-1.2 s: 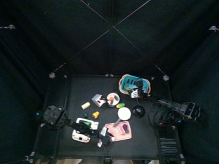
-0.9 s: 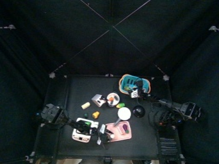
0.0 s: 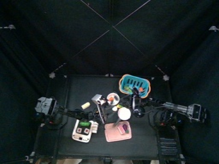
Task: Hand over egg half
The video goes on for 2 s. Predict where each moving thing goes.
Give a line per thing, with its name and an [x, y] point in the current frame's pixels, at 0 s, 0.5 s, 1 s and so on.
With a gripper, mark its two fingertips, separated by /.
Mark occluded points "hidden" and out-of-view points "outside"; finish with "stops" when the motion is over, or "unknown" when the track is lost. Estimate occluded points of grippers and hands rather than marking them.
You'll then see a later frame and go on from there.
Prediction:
white egg half: [115, 109] [115, 102] stops
left gripper: [113, 106]/[116, 111] [113, 101]/[116, 105] stops
right gripper: [121, 98]/[121, 105] [116, 98]/[117, 105] [115, 98]/[116, 105] [115, 98]/[115, 104] [114, 99]/[115, 104]

